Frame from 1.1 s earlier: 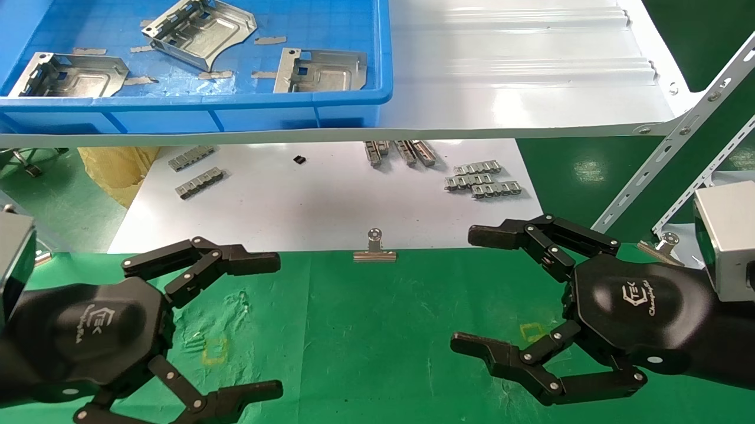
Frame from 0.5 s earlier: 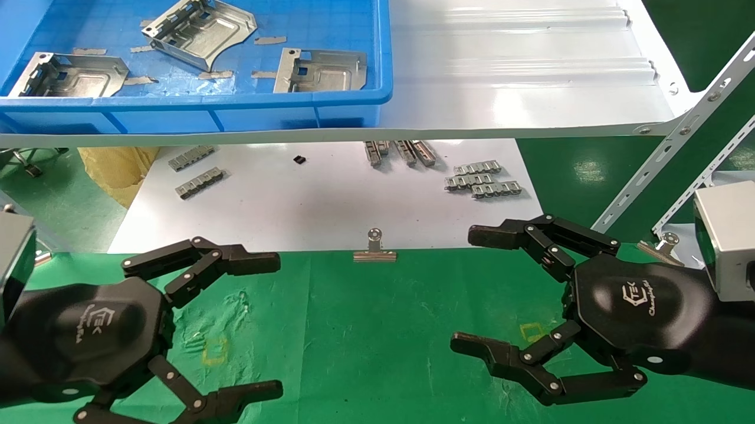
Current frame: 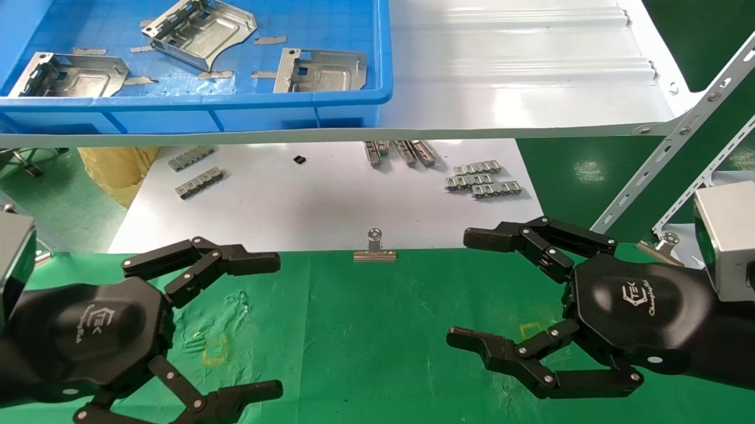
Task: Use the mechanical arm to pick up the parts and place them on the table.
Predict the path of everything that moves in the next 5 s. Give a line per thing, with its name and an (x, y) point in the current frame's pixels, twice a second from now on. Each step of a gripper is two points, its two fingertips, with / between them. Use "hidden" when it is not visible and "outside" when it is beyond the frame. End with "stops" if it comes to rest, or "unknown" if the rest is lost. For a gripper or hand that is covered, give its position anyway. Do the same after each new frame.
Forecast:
silver stamped metal bracket: (199, 31) (199, 31) (199, 31) (199, 31) (199, 31) (200, 31) (203, 19) (222, 31) (257, 106) (249, 235) (223, 326)
robot's left gripper: (283, 366)/(279, 263) (283, 364)/(279, 262) (280, 161)/(256, 90) outside outside (203, 12)/outside (191, 3)/outside outside (260, 40)/(256, 31) (253, 190)/(251, 181) (234, 291)/(234, 283)
robot's right gripper: (496, 325)/(501, 246) (487, 310)/(492, 255) (482, 291)/(484, 269) (482, 282)/(482, 277) (482, 282)/(482, 277) (482, 291)/(484, 269) (488, 311)/(493, 254) (497, 325)/(502, 246) stops

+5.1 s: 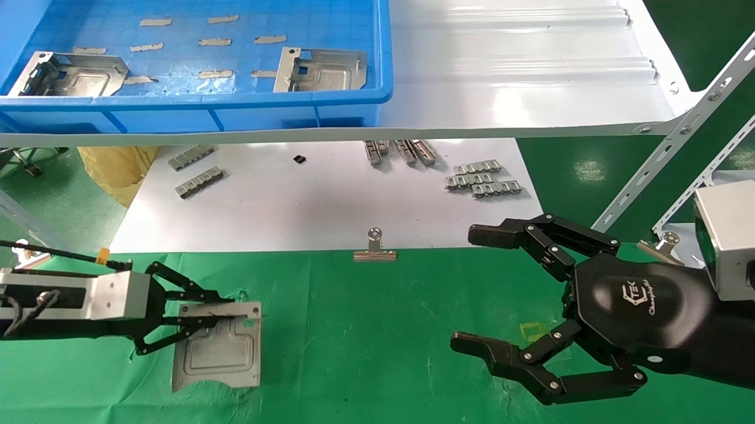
robot's left gripper: (232, 298)/(232, 290) (229, 303)/(229, 292) (235, 285)/(231, 259) (241, 288)/(232, 243) (257, 284)/(244, 229) (269, 288)/(256, 225) (278, 319)/(269, 238) (284, 375)/(280, 268) (283, 372)/(280, 267) (283, 368)/(279, 265) unknown

